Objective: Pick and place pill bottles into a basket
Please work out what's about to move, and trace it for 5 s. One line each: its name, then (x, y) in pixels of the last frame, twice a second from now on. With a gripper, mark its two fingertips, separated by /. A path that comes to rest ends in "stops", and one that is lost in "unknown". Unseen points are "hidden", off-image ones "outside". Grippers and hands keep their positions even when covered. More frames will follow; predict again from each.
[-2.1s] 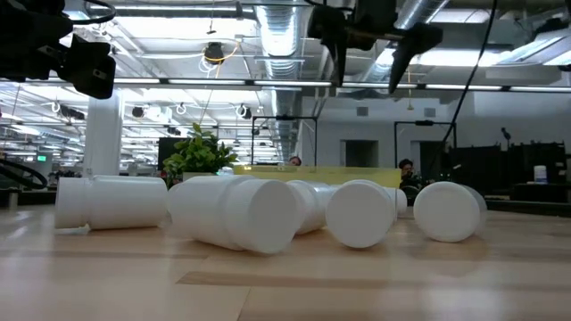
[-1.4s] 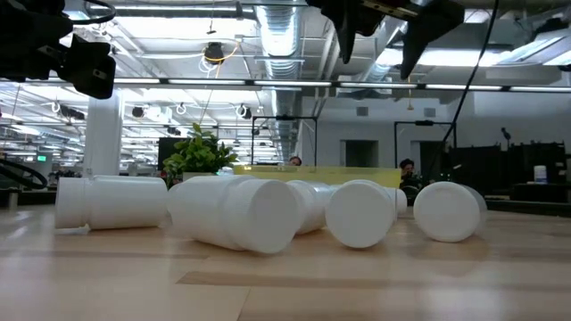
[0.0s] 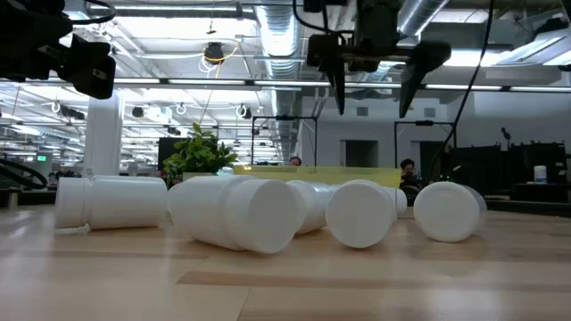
robot's right gripper: (343, 115)/(400, 118) (333, 142)/(390, 142) (336, 144)/(391, 143) (335, 143)/(391, 143) (351, 165)/(406, 161) (354, 182)/(405, 178) (350, 183)/(400, 179) (349, 183)/(399, 179) (348, 192)/(398, 189) (349, 201)/(400, 198) (343, 206)/(396, 205)

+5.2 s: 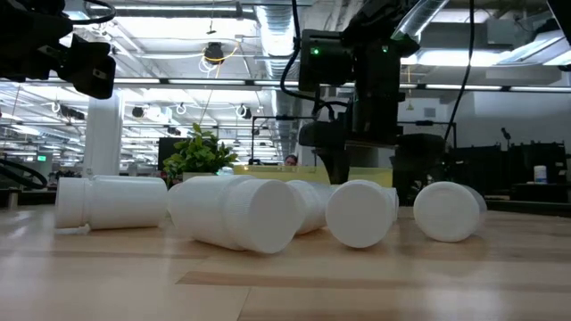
white pill bottle: (371, 202) hidden hidden (364, 164) (338, 134) (332, 145) (336, 172) hidden hidden hidden hidden
robot's right gripper: (340, 205)/(392, 206) (344, 205)/(389, 206) (345, 203)/(391, 204) (340, 168)/(386, 168) (317, 133)/(359, 138) (310, 145)/(352, 150) (312, 171)/(353, 176) (311, 177)/(355, 183) (314, 153)/(362, 158) (315, 110)/(375, 114) (323, 105)/(397, 110)

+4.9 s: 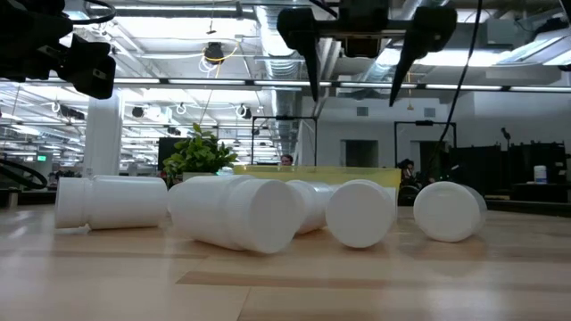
robot's right gripper: (319, 101)/(390, 106) (328, 127)/(409, 135) (321, 142)/(395, 150) (312, 176)/(389, 181) (323, 179)/(400, 181) (326, 184)/(401, 186) (324, 199)/(398, 201) (325, 201)/(400, 203) (328, 201)/(403, 203) (332, 201)/(406, 203) (332, 200)/(400, 203)

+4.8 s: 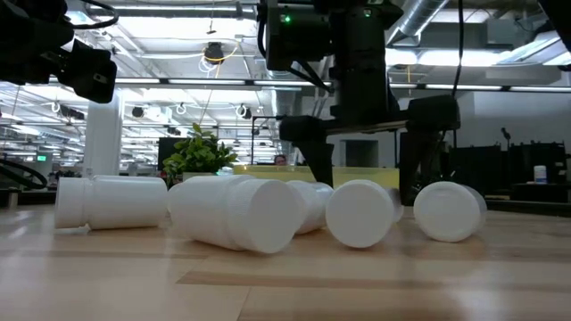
white pill bottle: (369, 205) (368, 205) (368, 205) (362, 195) (347, 171) (332, 146) (330, 154) (335, 171) hidden hidden hidden
robot's right gripper: (332, 200)/(402, 203) (332, 200)/(399, 203) (339, 199)/(394, 202) (337, 198)/(396, 200) (331, 161)/(387, 158) (305, 129)/(351, 130) (310, 149)/(353, 149) (313, 177)/(356, 176) (311, 183)/(357, 184) (324, 151)/(371, 146) (360, 95)/(403, 95)

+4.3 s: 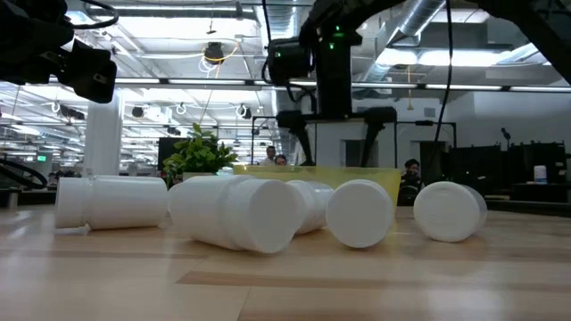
robot's right gripper: (312, 169)/(359, 168) (343, 125)/(389, 119) (414, 39)/(445, 57) (500, 11)/(510, 43) (527, 101)/(523, 112) (510, 143)/(502, 147) (461, 145)/(463, 154) (442, 143)/(452, 155) (447, 180)/(458, 184) (446, 209)/(459, 210) (456, 219)/(469, 217)

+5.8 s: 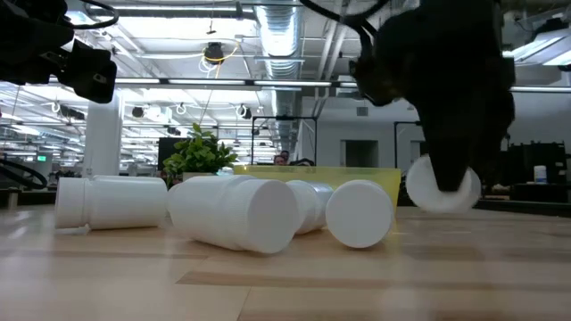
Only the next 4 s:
white pill bottle: (443, 184) (384, 111) (327, 101) (306, 118) (294, 141) (283, 164) hidden hidden hidden
robot's right gripper: (446, 191)/(464, 196) (380, 111)/(408, 129) (313, 91)/(345, 109) (287, 105)/(318, 120) (269, 146)/(302, 155) (263, 168)/(298, 175) (260, 168)/(300, 175) (260, 180)/(303, 187) (256, 182)/(301, 190)

